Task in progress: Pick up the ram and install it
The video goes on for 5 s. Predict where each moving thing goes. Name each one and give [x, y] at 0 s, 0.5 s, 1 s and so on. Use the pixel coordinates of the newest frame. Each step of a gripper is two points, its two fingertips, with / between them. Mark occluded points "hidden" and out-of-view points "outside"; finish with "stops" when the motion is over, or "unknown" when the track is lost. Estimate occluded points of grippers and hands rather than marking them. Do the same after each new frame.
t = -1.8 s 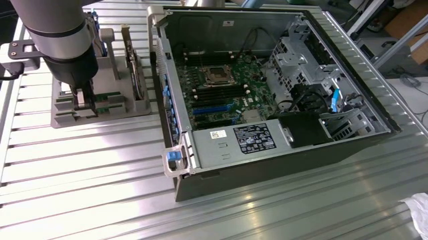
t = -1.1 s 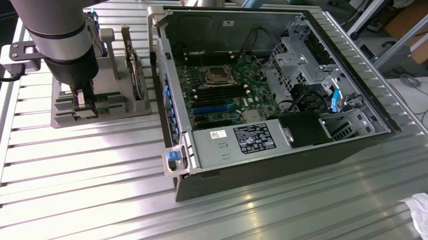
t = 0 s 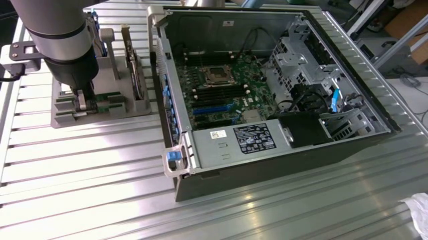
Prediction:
green RAM stick: [90, 110] [90, 110] [90, 109] [89, 108] [88, 106] [87, 104] [86, 102] [85, 101] stops
gripper: [94, 136]/[94, 137] [94, 136]/[94, 137] [94, 136]/[94, 137] [93, 133]/[92, 134] [91, 130]/[91, 131] [91, 128]/[90, 129] [89, 125]/[89, 127] stops

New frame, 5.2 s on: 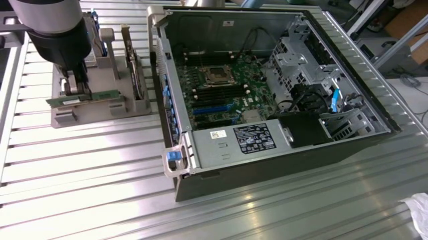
green RAM stick: [83, 99] [83, 98] [82, 97] [82, 97] [81, 96] [81, 95] [80, 94] [80, 93] [79, 92] stops
gripper: [88, 122]/[87, 123] [87, 121]/[87, 122] [87, 121]/[86, 122] [87, 120]/[86, 121] [86, 119]/[86, 120] [86, 118]/[85, 119] [85, 117]/[85, 118] [85, 116]/[84, 117] [84, 115]/[84, 116] stops

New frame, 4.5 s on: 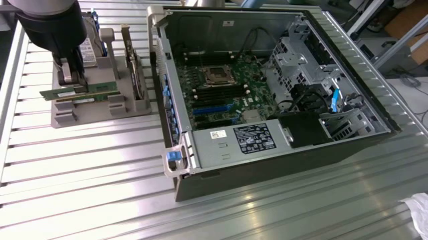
green RAM stick: [79, 91] [78, 89] [77, 88] [77, 87] [76, 86] [75, 84] [74, 82] [73, 80] [73, 79] stops
gripper: [84, 114]/[83, 115] [83, 113]/[83, 114] [83, 111]/[82, 112] [82, 110]/[82, 111] [81, 109]/[81, 110] [80, 107]/[80, 108] [80, 105]/[79, 106] [79, 103]/[78, 104] [78, 102]/[78, 103] stops

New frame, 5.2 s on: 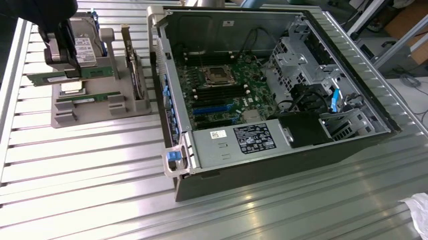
green RAM stick: [71, 76] [70, 74] [69, 73] [68, 71] [67, 69] [67, 68] [66, 67] [65, 65] [64, 64] [63, 62] [62, 60]
gripper: [77, 99]/[76, 100] [76, 98]/[76, 99] [75, 96]/[75, 97] [75, 95]/[74, 96] [74, 93]/[73, 94] [73, 92]/[73, 93] [73, 91]/[72, 92] [72, 89]/[71, 90] [71, 87]/[71, 88] [70, 85]/[70, 86] [69, 84]/[69, 85]

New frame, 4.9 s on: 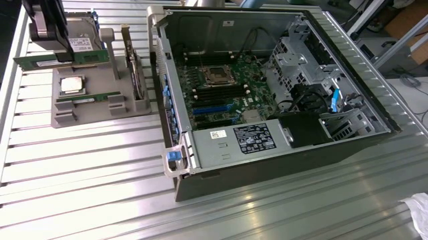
green RAM stick: [62, 60] [61, 58] [60, 55] [58, 53] [57, 51] [55, 48] [54, 46] [52, 43] [51, 41] [53, 40] [58, 40]
gripper: [70, 84]/[69, 85] [69, 82]/[68, 84] [68, 80]/[67, 81] [67, 78]/[66, 79] [66, 76]/[65, 77] [65, 74]/[64, 75] [64, 72]/[63, 73] [62, 68]/[62, 70] [62, 67]/[61, 68] [62, 67]/[61, 68] [67, 67]/[66, 68]

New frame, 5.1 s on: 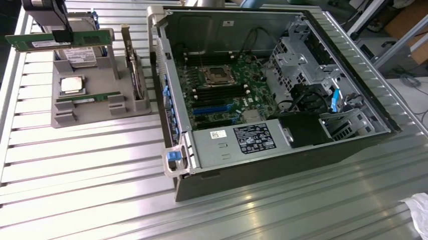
green RAM stick: [60, 40] [65, 40] [71, 40] [76, 40] [80, 40] [82, 40] [85, 40] [88, 40] [90, 40] [92, 40] [94, 40]
gripper: [67, 67]/[67, 68] [72, 67]/[72, 68] [76, 67]/[76, 68] [79, 67]/[79, 69] [82, 68]/[81, 69] [84, 68]/[84, 69] [86, 68]/[86, 69] [88, 68]/[88, 69] [90, 68]/[89, 69] stops

